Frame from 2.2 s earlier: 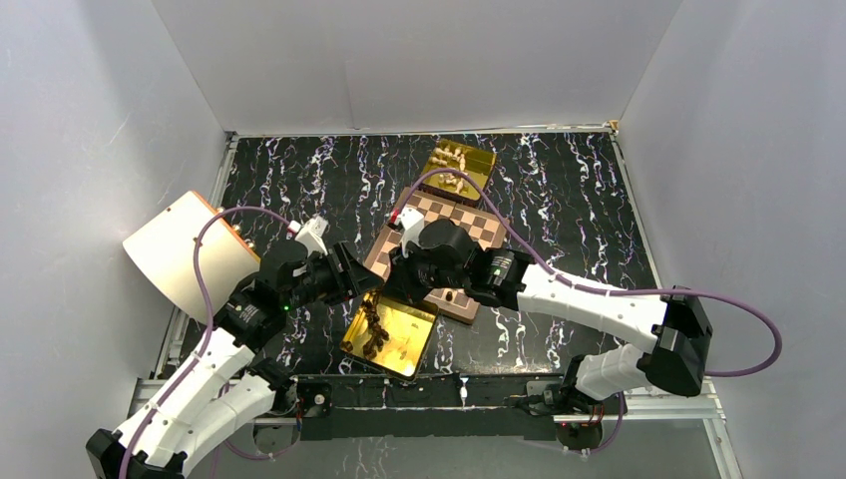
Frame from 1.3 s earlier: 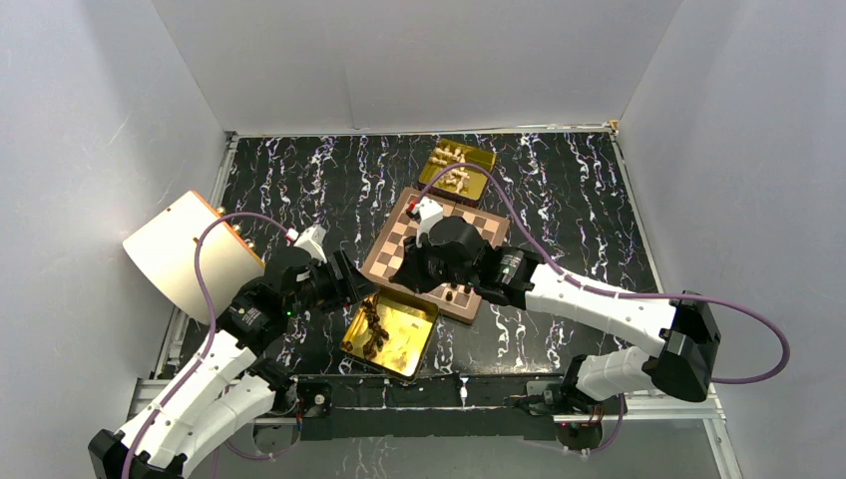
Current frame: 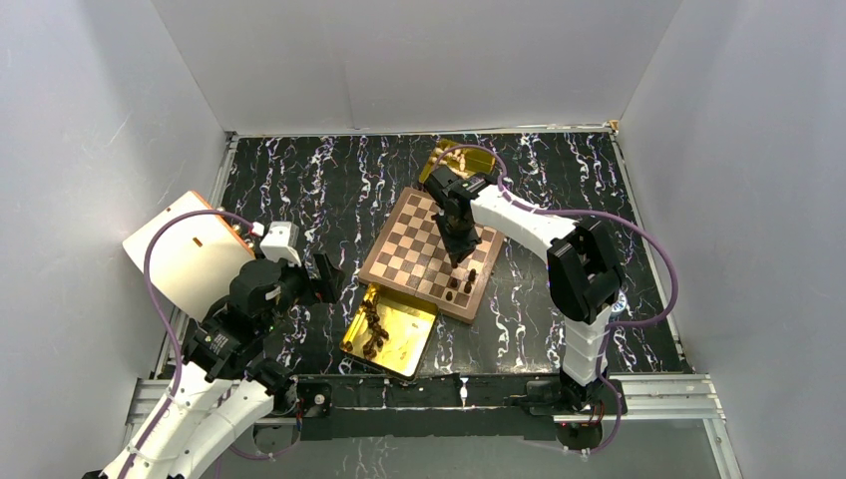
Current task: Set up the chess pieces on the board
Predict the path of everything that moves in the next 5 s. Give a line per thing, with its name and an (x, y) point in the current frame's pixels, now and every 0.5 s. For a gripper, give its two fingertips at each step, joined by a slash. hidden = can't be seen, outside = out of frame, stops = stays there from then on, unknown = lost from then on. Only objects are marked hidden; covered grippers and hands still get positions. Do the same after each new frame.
robot's left gripper: (306, 268)/(344, 270) (305, 268)/(343, 270) (304, 268)/(342, 269) (304, 268)/(342, 269) (304, 268)/(343, 270) (304, 268)/(343, 270) (299, 267)/(338, 267) (286, 267)/(325, 265) (275, 268)/(315, 264) stops
robot's right gripper: (455, 261)/(457, 260) (457, 264)/(459, 264) (460, 271)/(462, 270) (459, 270)/(461, 270) (457, 271)/(463, 269) (454, 265)/(463, 263) (427, 260)/(434, 258) (373, 311)/(380, 307) stops

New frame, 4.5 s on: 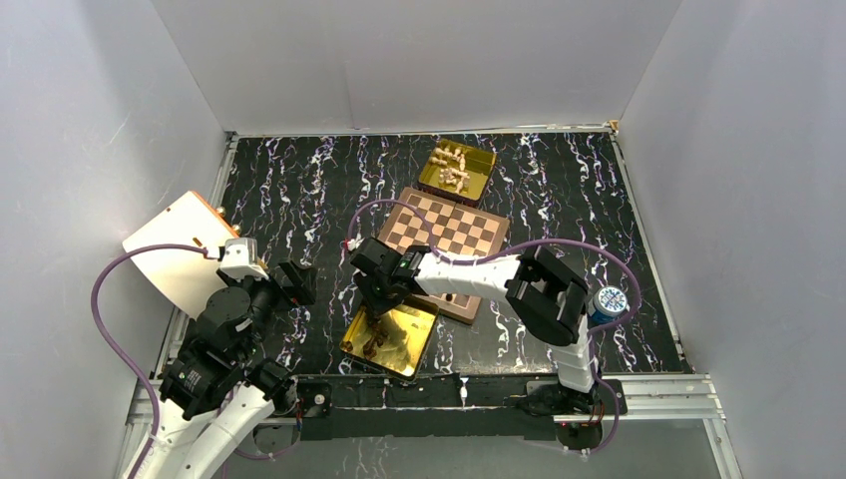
dark chess pawn: (373, 319) (378, 314) (388, 303) (419, 267) (459, 236) (464, 246) (463, 252) (462, 259) stops
robot's right gripper: (373, 313)/(379, 310) (376, 313)/(379, 311) (383, 300)/(386, 298) (419, 256)/(422, 255) (458, 231)/(461, 230) (462, 240)/(465, 240) (463, 253)/(466, 252) (462, 256)/(465, 256) (461, 257)/(464, 257) (459, 258)/(466, 257) (457, 250)/(468, 249)

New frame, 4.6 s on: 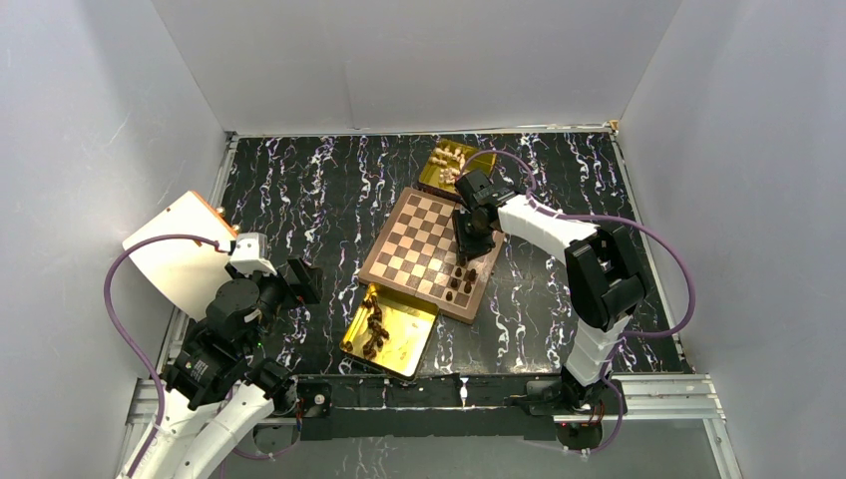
dark chess piece: (377, 328) (377, 328) (377, 328) (377, 328) (377, 328) (377, 327) (379, 322) (384, 312) (389, 303) hidden hidden
robot's left gripper: (281, 268)/(321, 265) (281, 268)/(321, 265) (281, 268)/(321, 265) (277, 268)/(317, 265) (276, 268)/(316, 264) (276, 268)/(316, 264) (277, 268)/(317, 264) (278, 268)/(318, 264) (280, 268)/(320, 265) (318, 276)/(349, 270) (359, 283)/(379, 271)
robot's right gripper: (459, 258)/(467, 258) (455, 250)/(465, 249) (404, 274)/(413, 271) (373, 317)/(383, 311) (366, 320)/(375, 314) (369, 318)/(372, 316) (373, 316)/(376, 314) (376, 296)/(379, 294) (389, 297)/(392, 296) (399, 294)/(402, 292) (390, 286)/(393, 284)

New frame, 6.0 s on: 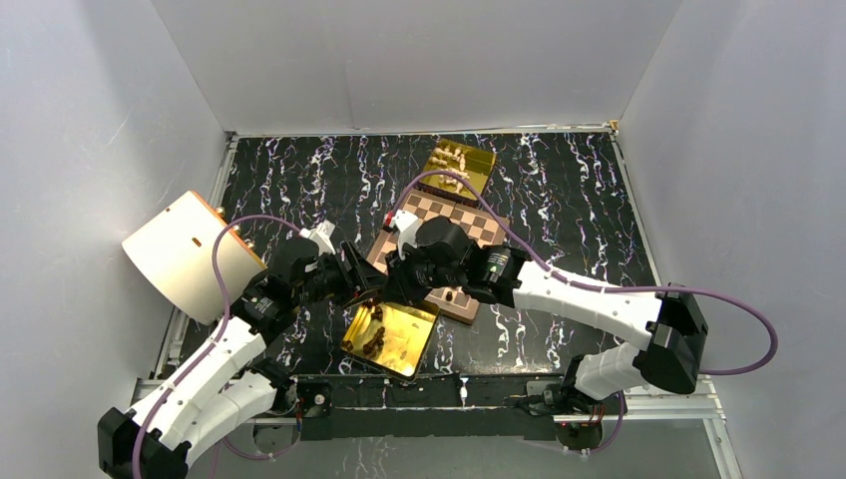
dark chess piece: hidden hidden hidden hidden hidden hidden hidden (452, 281) (457, 286) (464, 294) (463, 295)
robot's left gripper: (378, 292)/(392, 281) (375, 299)/(391, 287) (376, 303)/(392, 290) (380, 306)/(399, 297) (392, 311)/(403, 306) (394, 317)/(400, 313) (391, 307)/(394, 306) (352, 258)/(356, 258) (346, 271)/(350, 272) stops
robot's right gripper: (382, 294)/(385, 292) (386, 297)/(388, 294) (386, 298)/(388, 295) (393, 310)/(394, 306) (391, 315)/(391, 311) (390, 316)/(390, 312) (396, 313)/(397, 309) (430, 265)/(432, 262) (456, 282)/(459, 280) (461, 289)/(464, 288) (461, 293)/(465, 291)

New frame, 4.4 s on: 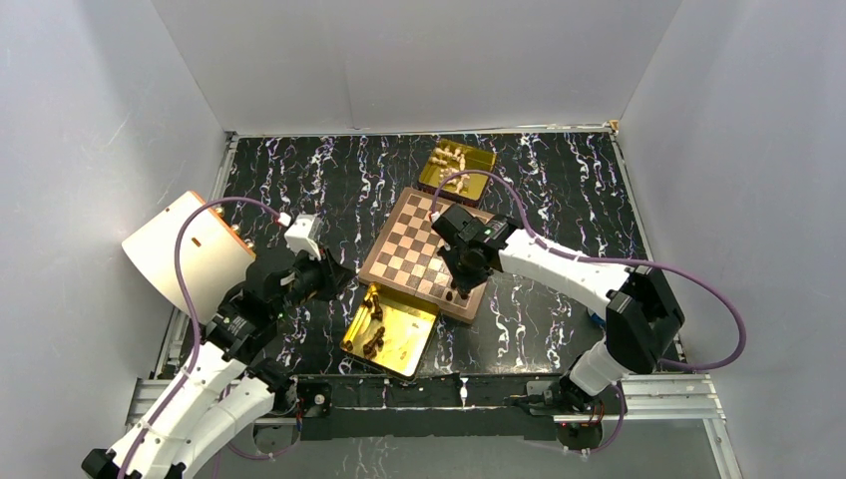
robot's left gripper: (350, 270)/(354, 271) (350, 270)/(354, 271) (350, 270)/(353, 271) (349, 270)/(353, 271) (349, 270)/(353, 271) (349, 270)/(352, 270) (348, 269)/(352, 270) (363, 266)/(366, 265) (377, 253)/(380, 253) stops
robot's right gripper: (461, 290)/(465, 288) (461, 292)/(464, 291) (460, 289)/(464, 288) (462, 293)/(465, 292) (460, 293)/(464, 292) (460, 294)/(465, 293) (460, 296)/(468, 293) (434, 270)/(446, 266) (388, 263)/(397, 258) (370, 273)/(376, 269) (370, 264)/(377, 262)

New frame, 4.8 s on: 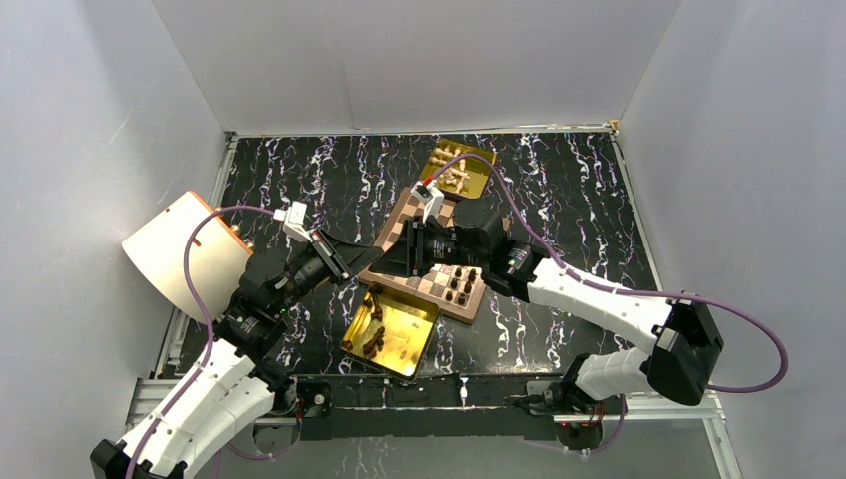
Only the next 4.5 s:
robot's left gripper: (381, 250)/(382, 249) (380, 251)/(382, 251) (382, 260)/(390, 259) (383, 263)/(394, 261) (395, 267)/(397, 266) (395, 263)/(397, 263) (400, 219)/(402, 218) (451, 207)/(454, 208) (478, 221)/(480, 222) (481, 222)/(484, 222)
robot's right gripper: (371, 265)/(376, 263) (375, 267)/(377, 266) (390, 281)/(392, 277) (396, 282)/(398, 278) (396, 284)/(398, 280) (399, 291)/(413, 269) (434, 282)/(460, 260) (458, 277)/(488, 262) (474, 276)/(505, 264) (488, 274)/(519, 264)

